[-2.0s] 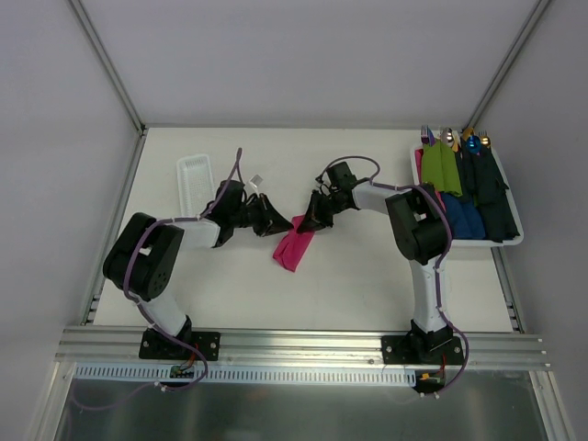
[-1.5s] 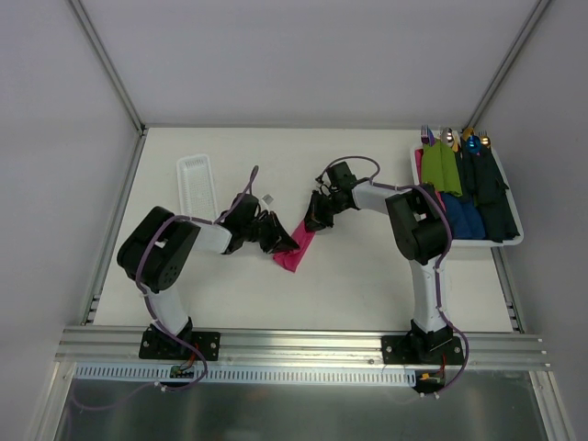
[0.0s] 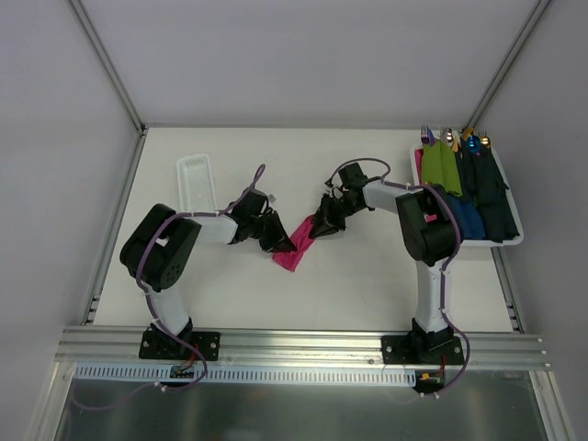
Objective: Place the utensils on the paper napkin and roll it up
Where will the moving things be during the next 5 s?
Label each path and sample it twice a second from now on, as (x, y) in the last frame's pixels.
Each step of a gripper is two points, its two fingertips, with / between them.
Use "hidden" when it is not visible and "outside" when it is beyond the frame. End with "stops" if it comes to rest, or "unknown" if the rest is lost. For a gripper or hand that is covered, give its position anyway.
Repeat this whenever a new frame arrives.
robot's left gripper: (296, 249)/(297, 249) (321, 246)/(322, 246) (316, 258)/(316, 258) (316, 259)/(316, 258) (315, 259)/(316, 258) (314, 259)/(316, 257) (310, 251)/(316, 249) (298, 259)/(302, 258) (288, 273)/(289, 272) (293, 246)/(296, 244) (289, 263)/(290, 262)
robot's right gripper: (310, 236)/(310, 237) (309, 237)/(309, 237) (309, 237)/(309, 237) (317, 221)/(321, 224) (313, 219)/(316, 221) (310, 236)/(313, 237) (309, 241)/(310, 242) stops

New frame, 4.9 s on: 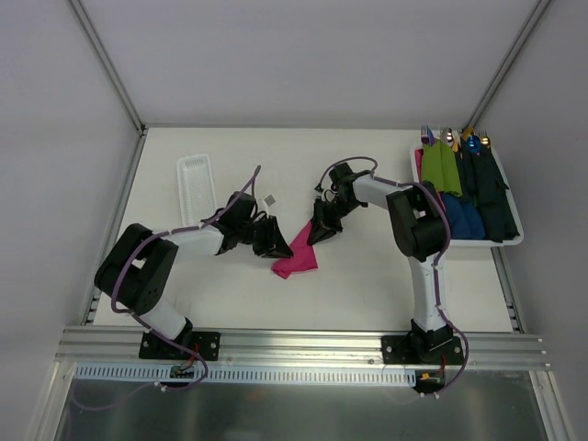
robot's left gripper: (291, 255)/(294, 254) (291, 272)/(292, 271) (292, 271)/(293, 270) (295, 267)/(296, 266) (295, 258)/(299, 256) (305, 237)/(307, 236) (306, 261)/(308, 261) (303, 265)/(305, 264) (299, 260)/(301, 259) stops
robot's right gripper: (309, 244)/(310, 244) (308, 243)/(310, 244) (304, 231)/(308, 233) (306, 244)/(310, 246) (308, 245)/(311, 247) (309, 245)/(312, 247) (308, 246)/(312, 247) (302, 245)/(306, 245) (302, 246)/(305, 245) (299, 243)/(305, 242) (301, 217)/(314, 220)

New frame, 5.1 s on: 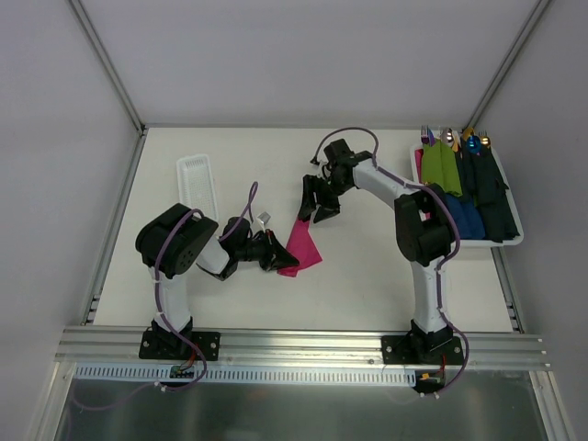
pink napkin roll with black utensils: (300, 246) (300, 246) (299, 246) (298, 245) (299, 247) (298, 244) (298, 243) (299, 240) (295, 245) (295, 243) (297, 228)
robot's left gripper: (298, 261)/(298, 261) (298, 261)/(298, 261) (298, 261)/(298, 260) (296, 260)/(297, 258) (284, 232)/(289, 229) (283, 233)/(290, 231) (283, 228)/(288, 230) (284, 222)/(286, 225) (292, 226)/(293, 229) (294, 228)/(295, 229) (296, 214)/(296, 214)
robot's right gripper: (300, 219)/(314, 221) (296, 228)/(309, 230) (303, 230)/(303, 230) (303, 229)/(303, 229) (302, 230)/(302, 230) (298, 226)/(298, 226) (297, 224)/(297, 224) (296, 220)/(296, 220) (290, 224)/(290, 224) (289, 221)/(289, 221) (286, 195)/(290, 196)

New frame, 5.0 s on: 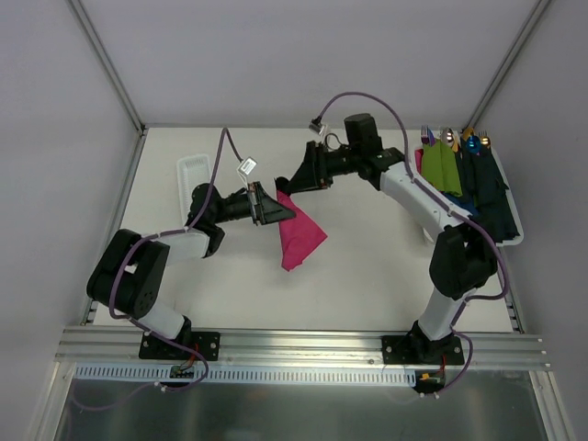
pink napkin roll with black utensils: (298, 227) (286, 193) (274, 159) (268, 160) (263, 162) (260, 165) (258, 167) (259, 167) (263, 169) (264, 173) (263, 178)
robot's left gripper: (295, 212)/(296, 212) (272, 149)/(273, 149) (266, 143)/(267, 142) (260, 146)/(261, 145) (254, 149)/(255, 148) (253, 152)/(253, 152) (251, 155)/(252, 154) (251, 155)/(252, 154) (252, 156)/(253, 155) (257, 165)/(258, 165) (257, 163)/(257, 163)
robot's right gripper: (286, 189)/(291, 191) (309, 157)/(318, 162) (299, 160)/(306, 161) (299, 172)/(304, 171) (292, 183)/(296, 182) (289, 188)/(293, 188) (291, 193)/(296, 193) (288, 192)/(292, 192) (292, 193)/(292, 193) (305, 189)/(305, 189) (306, 192)/(309, 192)

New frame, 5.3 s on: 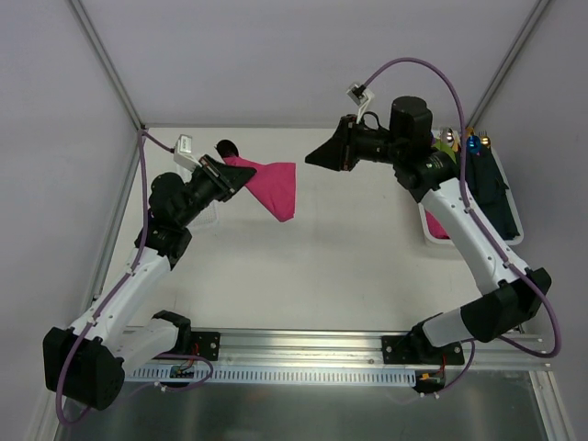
pink napkin roll with black utensils: (263, 181) (262, 178) (263, 179) (266, 177) (270, 177) (274, 175) (276, 171) (276, 166) (276, 164) (279, 171) (280, 168)
robot's left gripper: (253, 169)/(254, 169) (256, 165)/(257, 164) (259, 168)/(260, 167) (267, 165)/(268, 164) (271, 164)/(271, 163) (270, 164)/(274, 161) (260, 175)/(272, 171) (272, 176)/(277, 169) (278, 168)/(276, 165) (280, 173)/(280, 171) (281, 169)/(281, 169)
robot's right gripper: (305, 159)/(307, 158) (266, 191)/(272, 185) (263, 196)/(275, 186) (266, 196)/(279, 185) (268, 201)/(270, 197) (271, 199)/(271, 199) (275, 194)/(275, 194) (273, 187)/(274, 187) (273, 187)/(273, 187) (278, 193)/(278, 193) (288, 192)/(296, 185)

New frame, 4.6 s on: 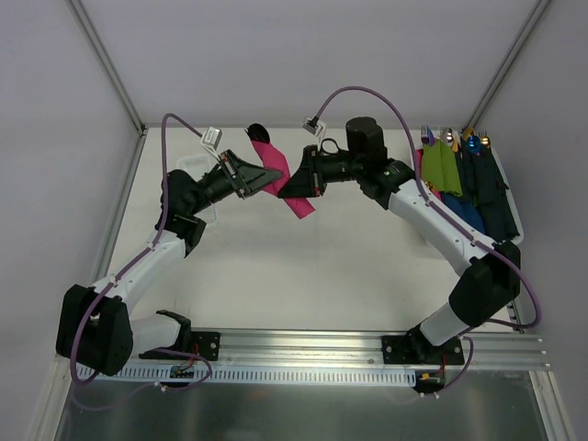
pink napkin roll with black utensils: (279, 172) (280, 167) (286, 168) (288, 167) (342, 169) (409, 171) (447, 184) (455, 195) (455, 200) (455, 203) (455, 205)
robot's left gripper: (280, 172)/(280, 172) (282, 168)/(282, 167) (288, 168)/(288, 168) (290, 168)/(291, 168) (284, 165)/(292, 165) (274, 164)/(287, 165) (273, 176)/(285, 177) stops
robot's right gripper: (279, 194)/(279, 194) (293, 188)/(300, 182) (292, 173)/(295, 173) (289, 183)/(289, 183) (310, 175)/(310, 175) (406, 184)/(406, 184) (451, 197)/(451, 197) (454, 207)/(454, 207) (452, 215)/(452, 215) (450, 216)/(451, 218) (454, 213)/(460, 219)

